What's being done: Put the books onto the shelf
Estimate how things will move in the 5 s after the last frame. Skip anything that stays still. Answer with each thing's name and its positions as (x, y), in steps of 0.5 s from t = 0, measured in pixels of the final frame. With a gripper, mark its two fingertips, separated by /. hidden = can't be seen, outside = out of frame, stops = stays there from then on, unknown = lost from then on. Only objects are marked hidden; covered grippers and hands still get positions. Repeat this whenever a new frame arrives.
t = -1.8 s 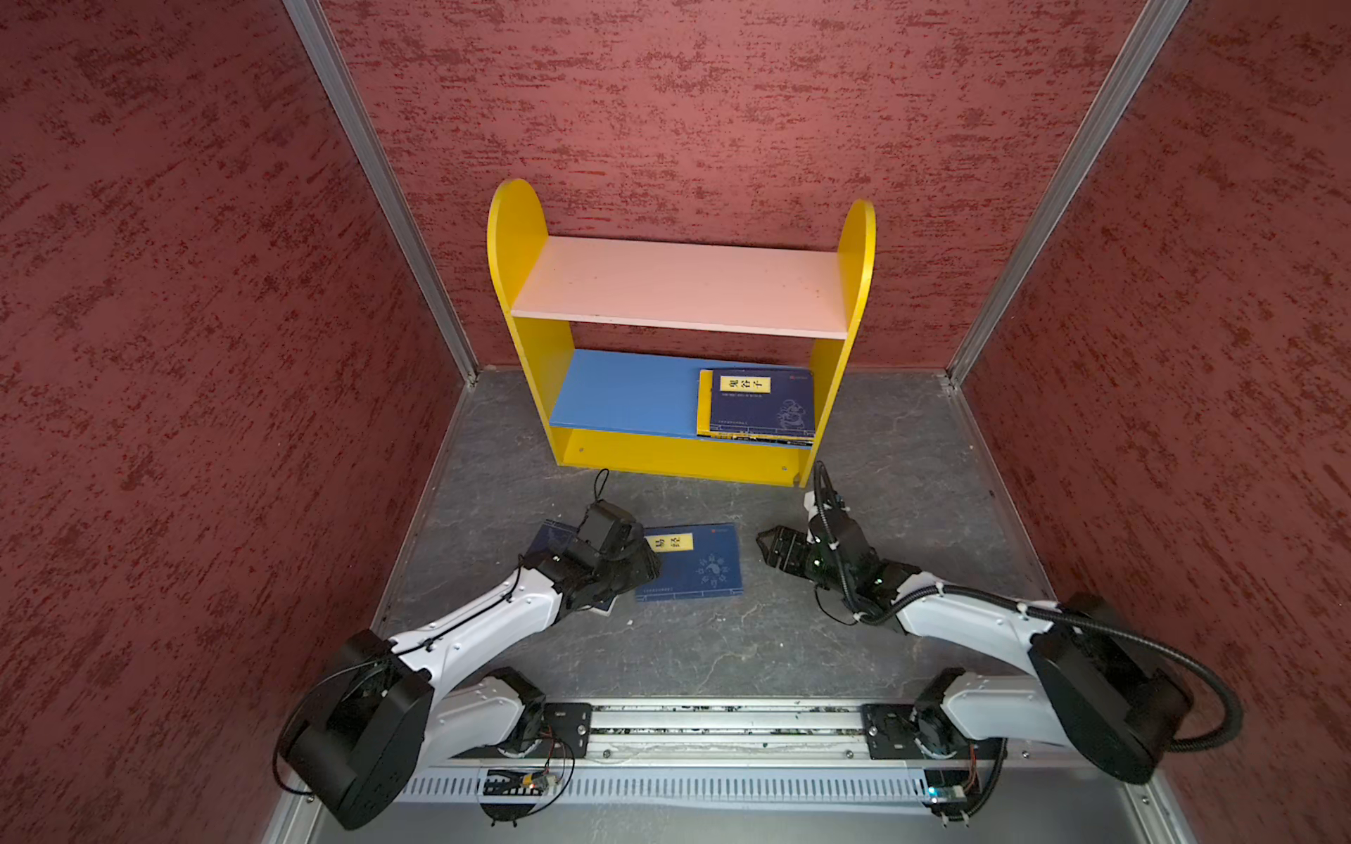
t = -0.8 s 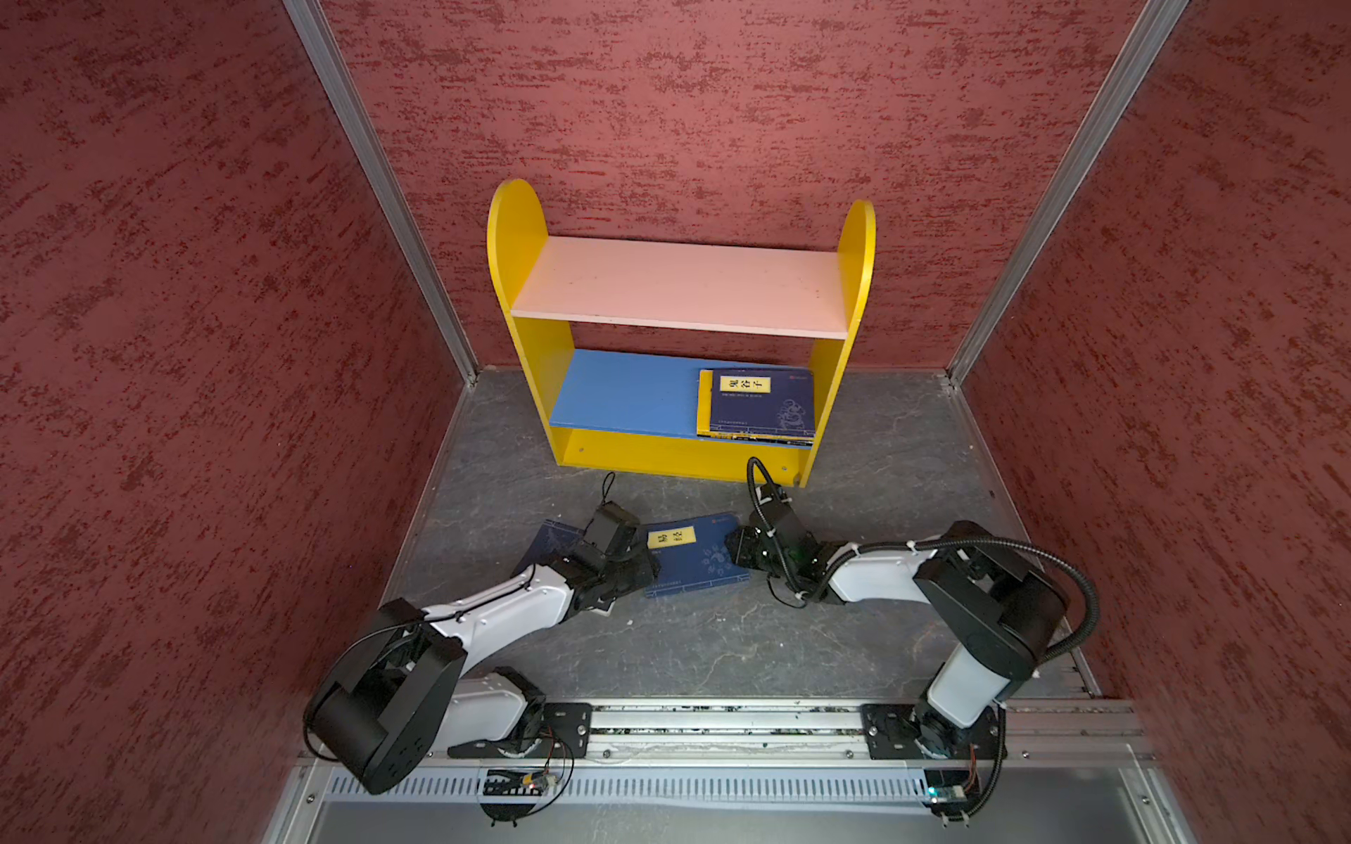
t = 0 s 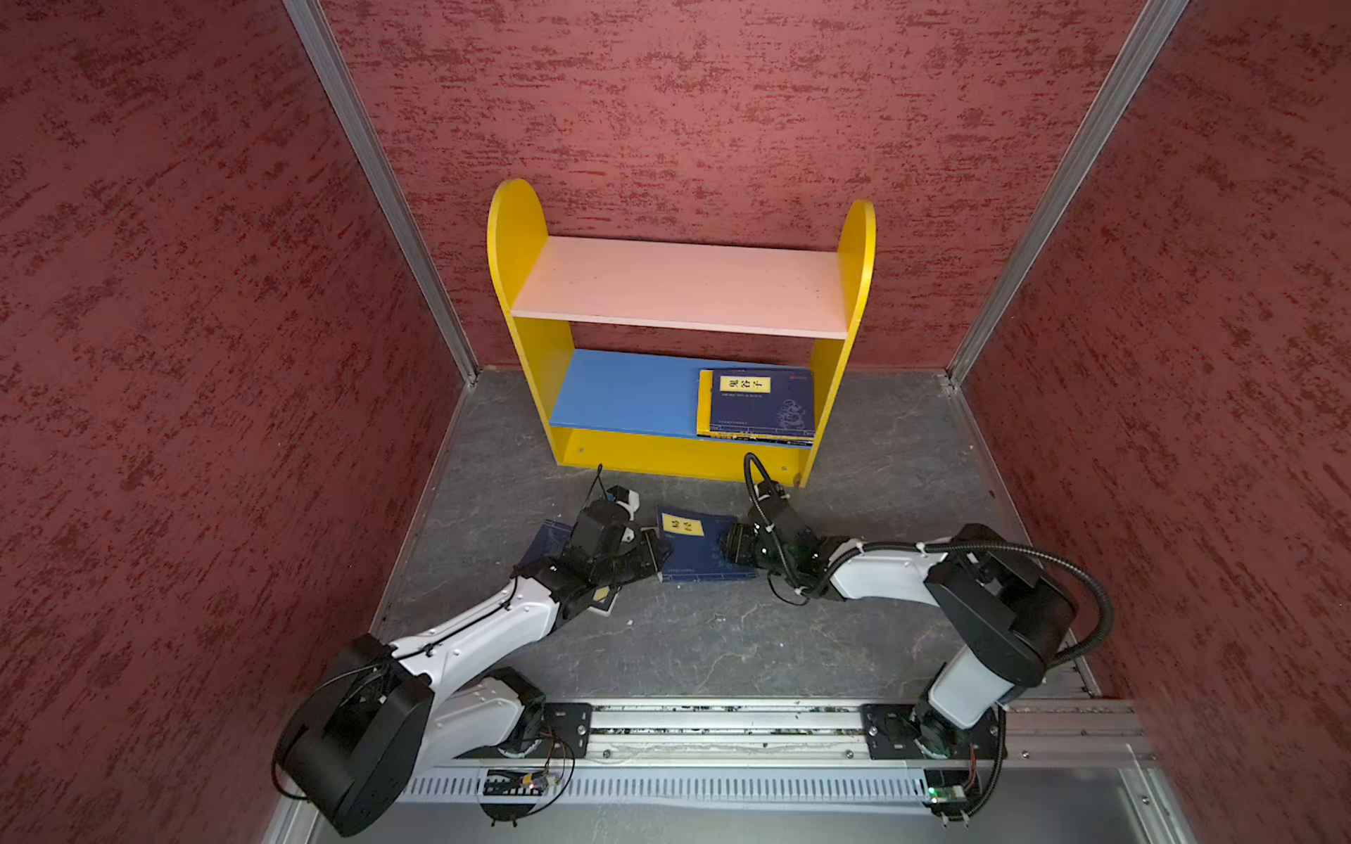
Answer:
dark blue book with yellow label: (705, 546) (707, 529) (713, 527) (719, 527) (725, 534) (740, 522) (728, 470) (721, 438) (728, 427) (718, 413) (712, 399)
robot's left gripper: (668, 550)/(671, 549) (671, 534)/(673, 533) (680, 528)/(682, 526) (685, 534)/(687, 532) (672, 550)/(679, 541) (627, 535)/(644, 514) (625, 514)/(645, 493) (668, 496)/(682, 484) (688, 474)/(695, 468) (689, 460)/(690, 459) (672, 431)/(673, 430)
robot's right gripper: (719, 538)/(744, 542) (763, 512)/(792, 538) (759, 520)/(770, 550) (749, 519)/(752, 541) (751, 527)/(752, 532) (769, 508)/(770, 511) (764, 467)/(765, 470) (755, 429)/(755, 432) (766, 424)/(766, 427) (770, 421)/(768, 429) (797, 422)/(811, 444)

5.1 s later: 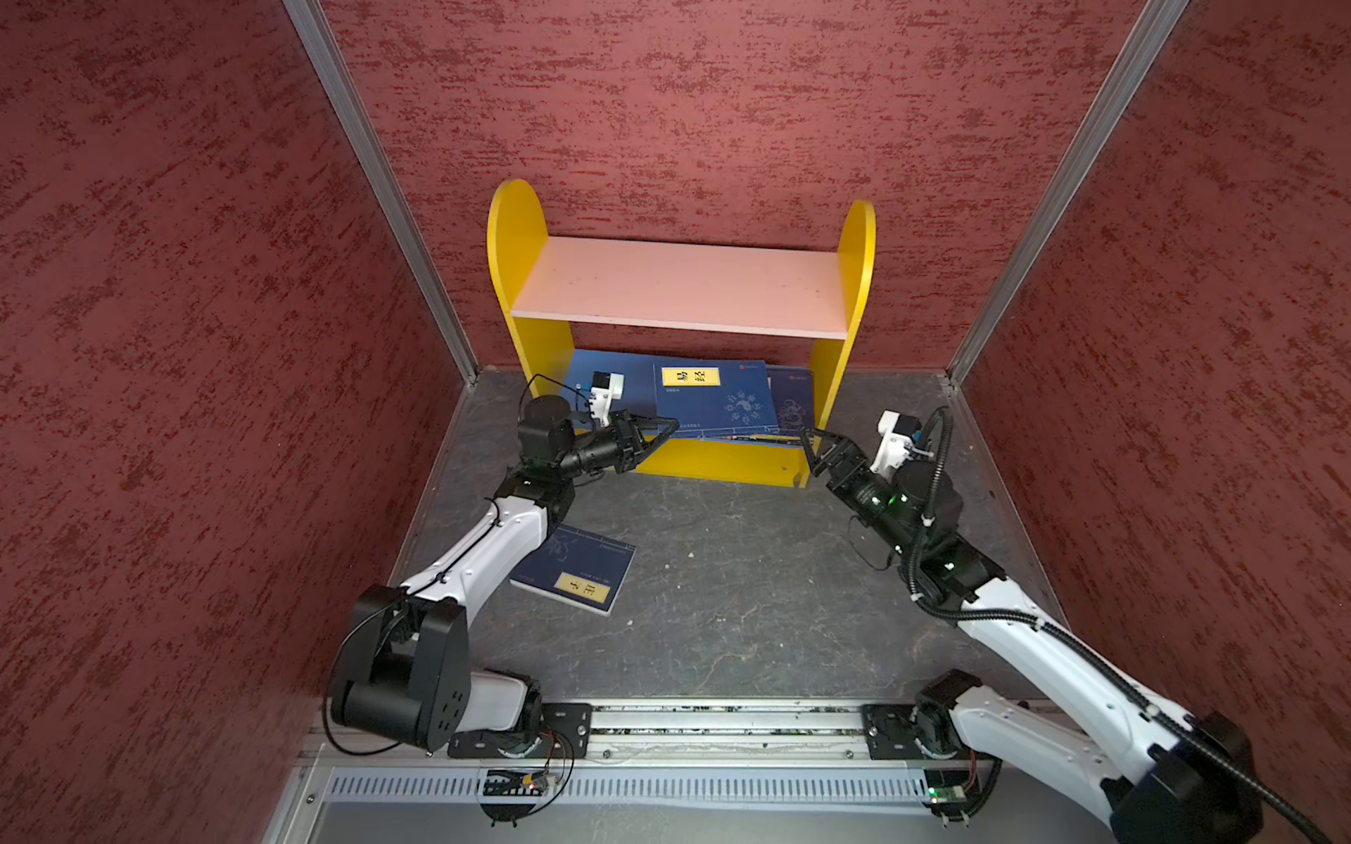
dark blue book with yellow label: (713, 397) (728, 392) (758, 397) stops
robot's left gripper: (675, 426)/(676, 424) (689, 410)/(691, 408) (718, 415)/(720, 412) (724, 410)/(727, 408) stops
robot's right gripper: (803, 429)/(825, 451) (794, 416)/(834, 435) (794, 403)/(835, 422) (799, 398)/(840, 419) (792, 395)/(833, 415) stops

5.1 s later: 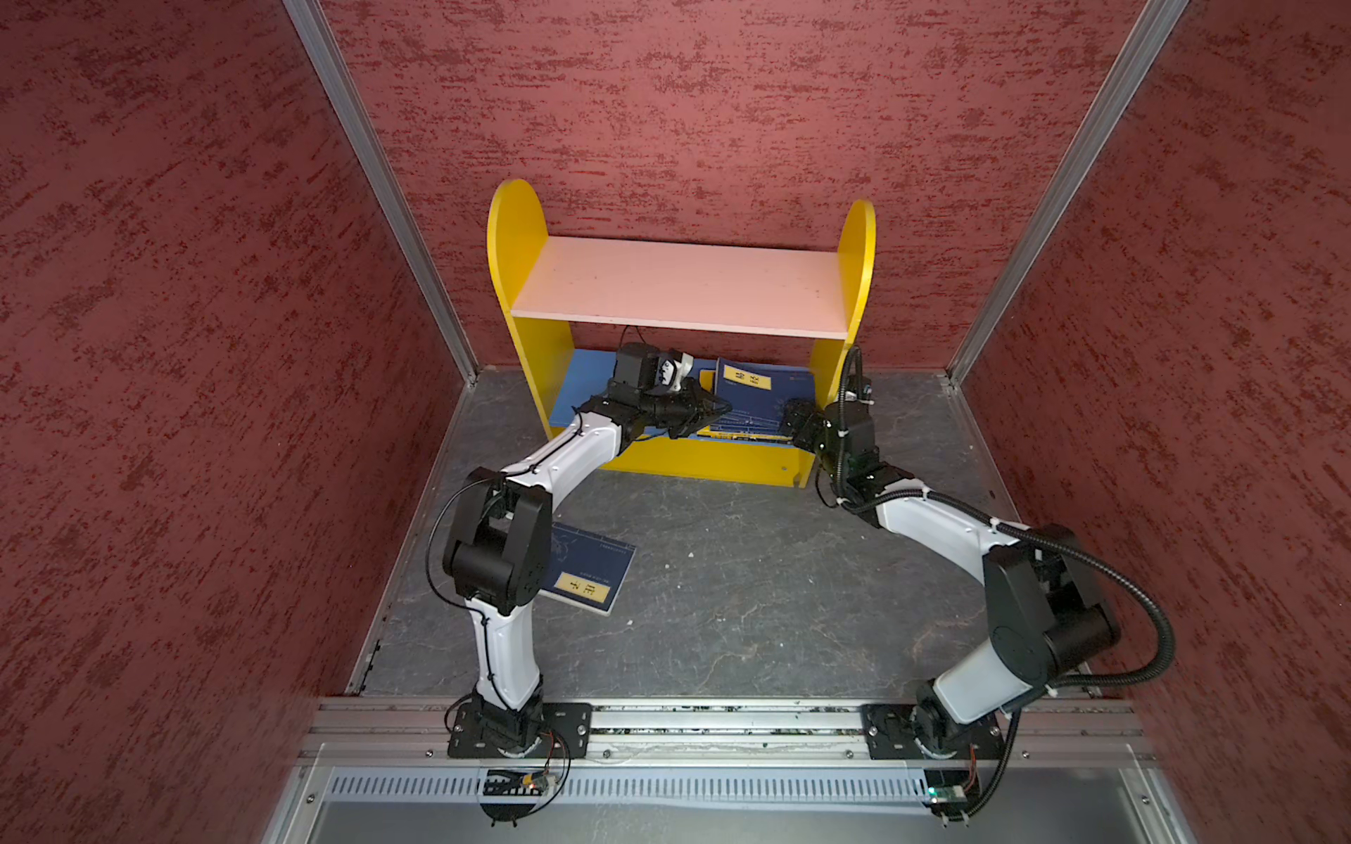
robot's left gripper: (727, 410)/(731, 407) (720, 414)/(731, 406) (711, 413)/(725, 404) (702, 418)/(717, 409) (675, 420)/(702, 408) (657, 434)/(691, 419) (618, 455)/(652, 438) (554, 521)/(592, 490) (521, 556)/(554, 515) (517, 545)/(548, 504) (549, 519)/(581, 485)
robot's right gripper: (788, 404)/(830, 421) (790, 404)/(831, 421) (790, 405)/(832, 422) (789, 405)/(831, 422) (787, 398)/(832, 411) (790, 400)/(834, 408) (796, 443)/(838, 452) (794, 469)/(835, 477) (784, 488)/(825, 499) stops

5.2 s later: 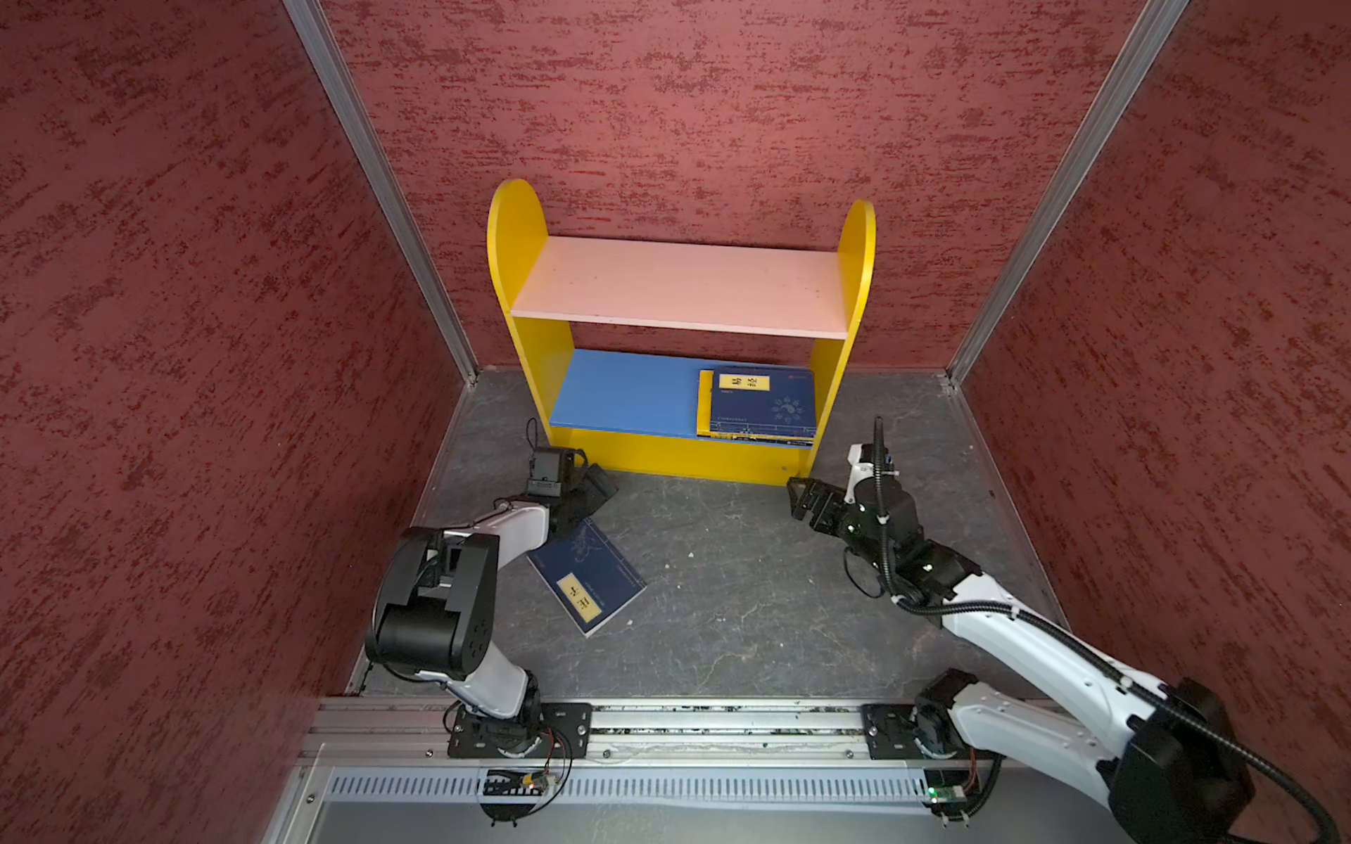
dark blue book with yellow label: (587, 576) (589, 580) (591, 583) (609, 580) (663, 577) (686, 576) stops
robot's left gripper: (579, 514)/(612, 483) (619, 503)/(657, 479) (540, 561)/(580, 526) (559, 573)/(601, 542) (663, 530)/(707, 514) (621, 542)/(661, 521) (606, 590)/(641, 566) (616, 588)/(649, 566) (615, 584)/(648, 562) (620, 588)/(647, 570) (632, 584)/(652, 572)
robot's right gripper: (788, 483)/(831, 496) (789, 482)/(831, 495) (782, 488)/(824, 500) (783, 487)/(824, 499) (787, 490)/(829, 502) (755, 517)/(797, 525) (716, 536)/(755, 539) (710, 537)/(748, 538) (705, 534)/(743, 535) (704, 541)/(741, 541) (698, 541)/(733, 541)

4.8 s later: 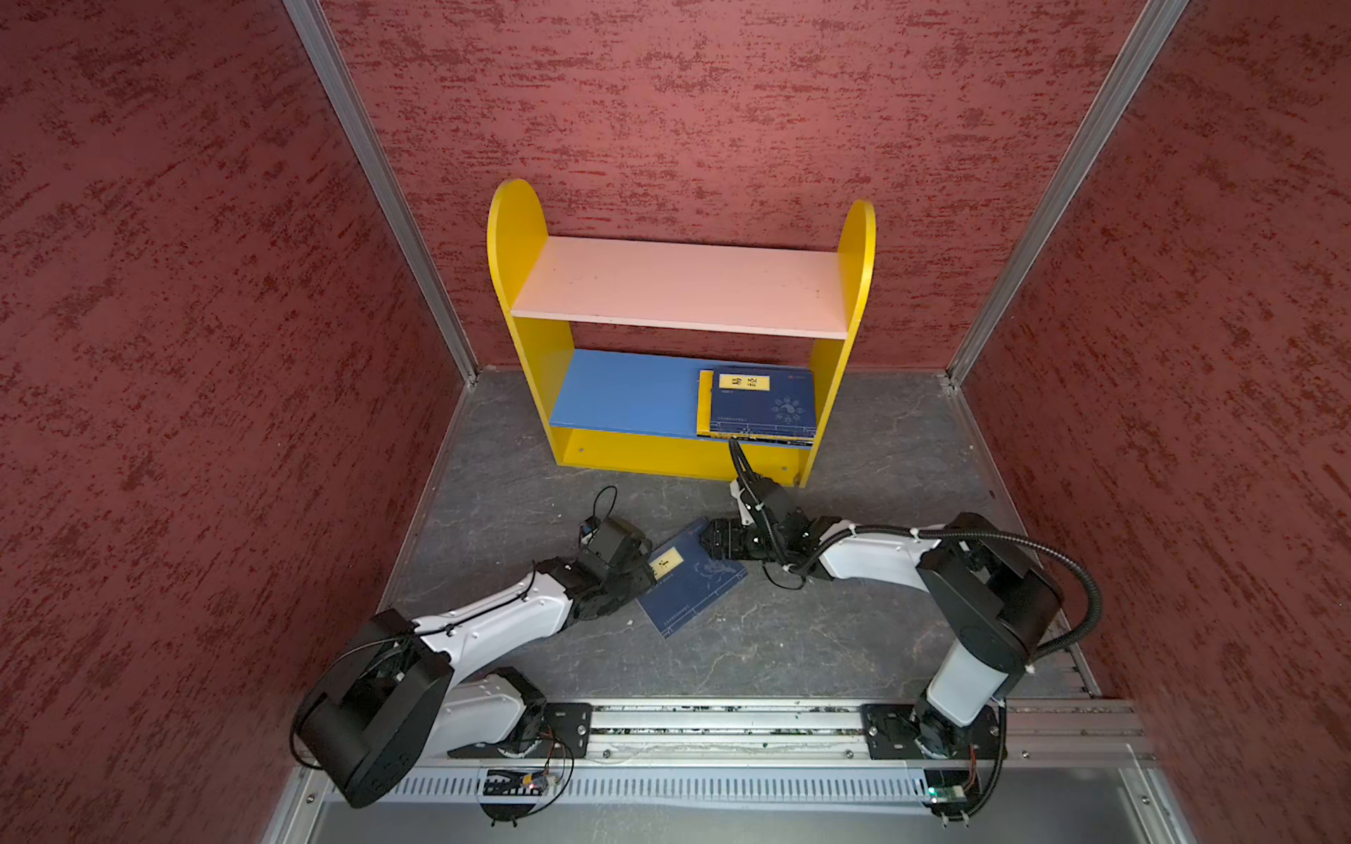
dark blue book with yellow label: (686, 576) (695, 572) (697, 565) (699, 555) stops
robot's left gripper: (627, 588)/(651, 572) (643, 572)/(657, 565) (657, 555)/(660, 554) (659, 544)/(661, 542) (665, 539)/(667, 537) (666, 542)/(668, 540) (658, 549)/(664, 540) (643, 563)/(663, 537) (607, 552)/(626, 523) (634, 589)/(660, 565) (649, 565)/(668, 552)
robot's right gripper: (699, 540)/(735, 541) (697, 540)/(730, 541) (693, 537)/(730, 538) (735, 514)/(769, 528) (736, 534)/(757, 558) (732, 533)/(741, 549) (738, 533)/(741, 540) (747, 522)/(751, 526) (748, 526)/(757, 533) (747, 525)/(769, 537) (727, 528)/(750, 537)

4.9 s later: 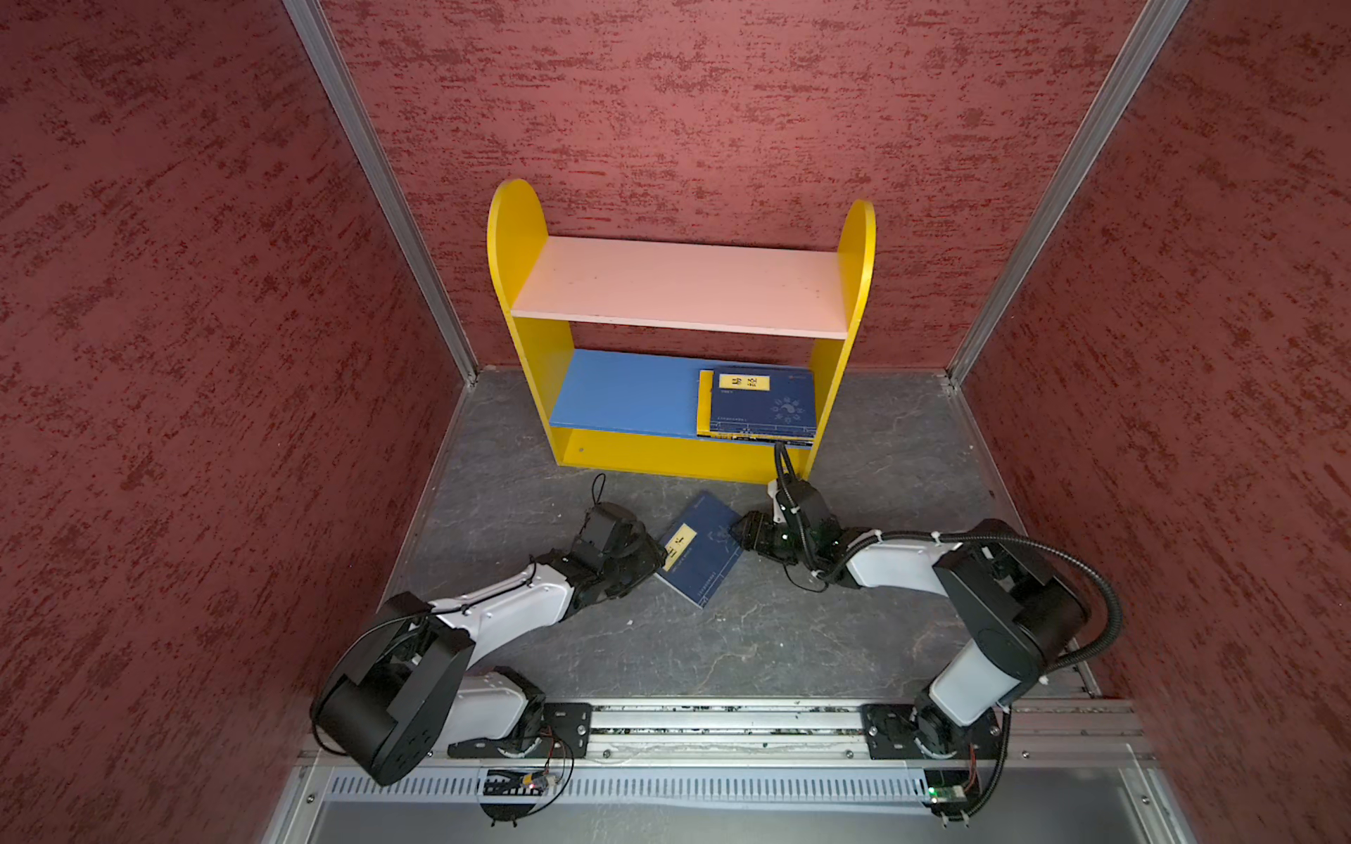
dark blue book with yellow label: (701, 549) (705, 540) (709, 533) (709, 525) (705, 523) (700, 525) (702, 524) (708, 520) (714, 464) (731, 424) (737, 412)
robot's left gripper: (644, 571)/(666, 554) (661, 554)/(670, 549) (668, 541)/(669, 541) (682, 521)/(682, 520) (684, 522)/(684, 522) (673, 529)/(674, 528) (654, 539)/(656, 537) (592, 537)/(604, 518) (596, 529)/(613, 503) (630, 506)/(647, 484) (689, 463)/(701, 450)
robot's right gripper: (731, 529)/(753, 538) (724, 527)/(747, 536) (722, 529)/(750, 543) (726, 536)/(744, 556) (722, 529)/(729, 549) (723, 531)/(724, 536) (723, 523)/(724, 526) (734, 524)/(735, 526) (744, 468)/(745, 469) (763, 429)/(764, 431) (769, 417)/(768, 419)

